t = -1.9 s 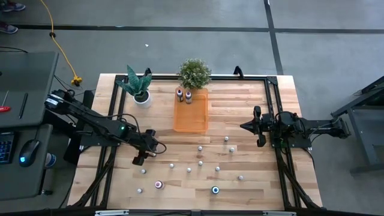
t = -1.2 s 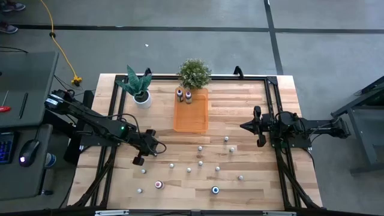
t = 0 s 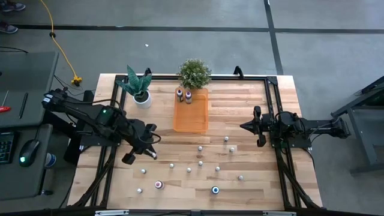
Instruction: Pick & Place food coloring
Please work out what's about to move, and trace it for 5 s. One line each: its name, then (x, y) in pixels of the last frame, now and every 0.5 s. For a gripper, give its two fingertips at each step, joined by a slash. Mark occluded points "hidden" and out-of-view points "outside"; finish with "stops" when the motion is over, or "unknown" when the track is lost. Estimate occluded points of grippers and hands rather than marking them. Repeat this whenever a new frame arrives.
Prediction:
small white-capped food coloring bottle: (154, 156) (170, 141) (185, 127) hidden hidden hidden hidden hidden hidden hidden hidden
robot's left gripper: (154, 155)/(153, 156) (168, 149)/(168, 151) (186, 125)/(186, 126) (190, 116)/(191, 117) (187, 109)/(188, 110) (182, 108)/(183, 108) (182, 108)/(183, 108) (181, 108)/(185, 110) (186, 105)/(191, 108) (196, 106)/(199, 110) (185, 127)/(184, 133)

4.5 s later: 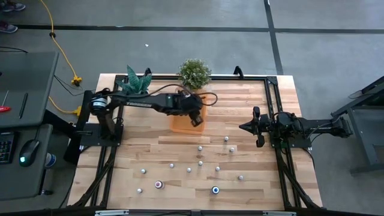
robot's left gripper: (196, 106)/(199, 110) (185, 127)/(184, 133) (161, 141)/(160, 147) (145, 154)/(142, 159) (137, 163)/(132, 168) (141, 163)/(137, 168) (140, 166)/(135, 171) (141, 167)/(134, 174) (146, 166)/(139, 174) stops

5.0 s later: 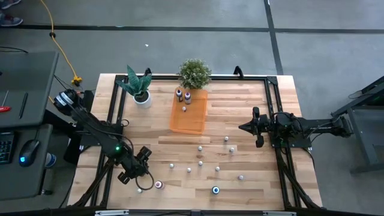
robot's left gripper: (147, 167)/(140, 175) (145, 169)/(141, 174) (145, 171)/(142, 174) (145, 171)/(142, 174) (144, 172)/(144, 173) (148, 170)/(147, 171) (150, 165)/(149, 167) (163, 150)/(163, 152) (181, 130)/(181, 132) (191, 120)/(191, 122) (193, 109)/(194, 111)

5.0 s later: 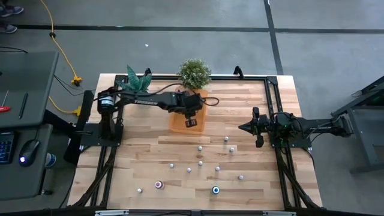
robot's left gripper: (193, 109)/(194, 111) (193, 107)/(194, 109) (194, 109)/(195, 110) (194, 109)/(196, 112) (194, 108)/(195, 112) (197, 110)/(199, 114) (194, 105)/(195, 115) (162, 121)/(159, 133) (143, 149)/(138, 160) (149, 162)/(141, 172) (148, 166)/(141, 176)

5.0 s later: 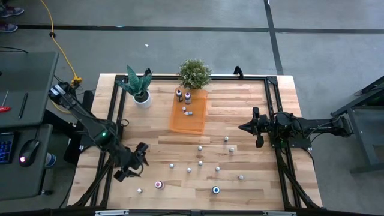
robot's left gripper: (148, 166)/(141, 176) (156, 176)/(147, 186) (160, 181)/(151, 191) (162, 181)/(154, 190) (165, 177)/(157, 187) (162, 181)/(156, 188) (162, 182)/(157, 188) (162, 182)/(157, 188) (161, 183)/(158, 187) (164, 183)/(161, 187) (166, 181)/(162, 185)

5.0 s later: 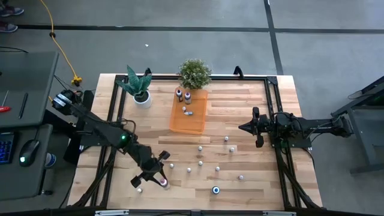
large pink food coloring bottle: (164, 184) (178, 164) (188, 143) (194, 118) (198, 99) hidden hidden hidden hidden hidden (197, 98)
robot's left gripper: (166, 181)/(162, 185) (177, 167)/(174, 171) (188, 138)/(186, 142) (194, 114)/(194, 119) (199, 93)/(201, 96) (200, 91)/(203, 94) (200, 90)/(204, 92) (201, 93)/(205, 96) (204, 93)/(208, 97) (205, 92)/(209, 95) (210, 87)/(213, 91)

